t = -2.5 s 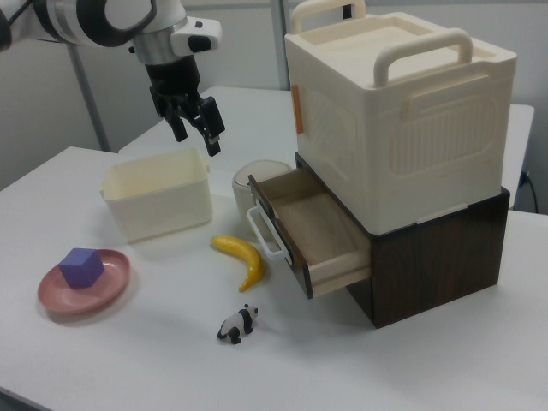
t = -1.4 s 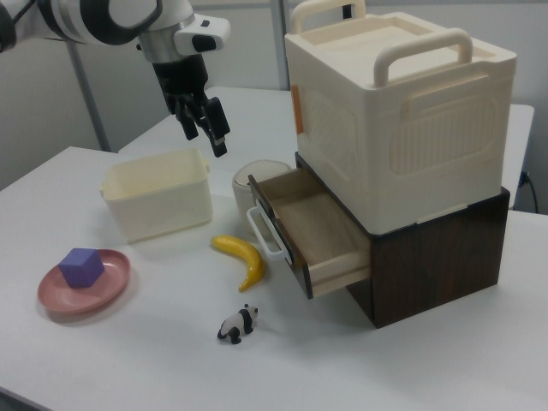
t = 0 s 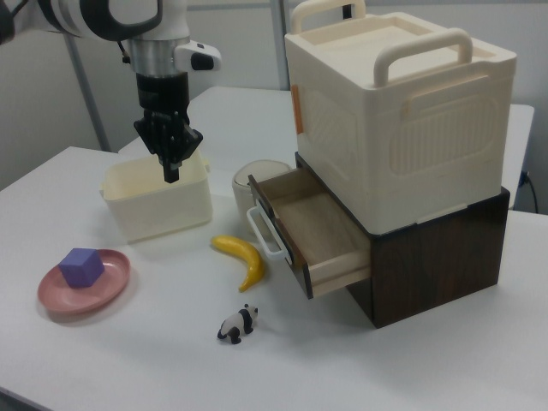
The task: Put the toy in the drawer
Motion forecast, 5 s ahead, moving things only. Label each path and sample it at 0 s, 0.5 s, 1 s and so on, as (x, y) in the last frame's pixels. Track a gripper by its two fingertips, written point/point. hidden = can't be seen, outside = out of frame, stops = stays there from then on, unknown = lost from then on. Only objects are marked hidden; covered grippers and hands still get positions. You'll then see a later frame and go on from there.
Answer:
panda toy: (238, 324) (238, 324) (238, 324) (238, 324) (238, 324) (238, 324) (237, 313) (230, 260) (222, 207) (233, 163) (271, 152)
gripper: (174, 182)/(174, 182) (188, 207)/(182, 205) (208, 245)/(172, 239) (220, 287)/(185, 281) (249, 312)/(217, 308) (258, 337)/(228, 335) (252, 344)/(236, 343) (243, 322)/(230, 321) (209, 245)/(198, 244) (235, 183)/(226, 176) (275, 166)/(267, 156)

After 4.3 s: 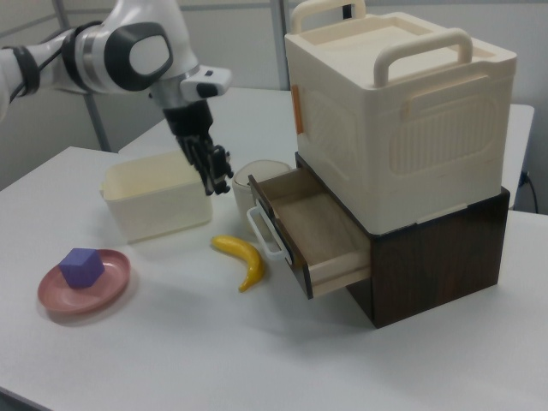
panda toy: (218, 171) (262, 146) (283, 175) (302, 209) (307, 218) stops
gripper: (222, 193)/(212, 188) (267, 166)/(258, 157) (290, 178)/(283, 168) (300, 186)/(283, 163) (289, 182)/(272, 160) (244, 170)/(226, 152) (231, 161)/(208, 146) (230, 155)/(206, 142) (236, 155)/(212, 140) (230, 151)/(205, 137) (227, 153)/(202, 138)

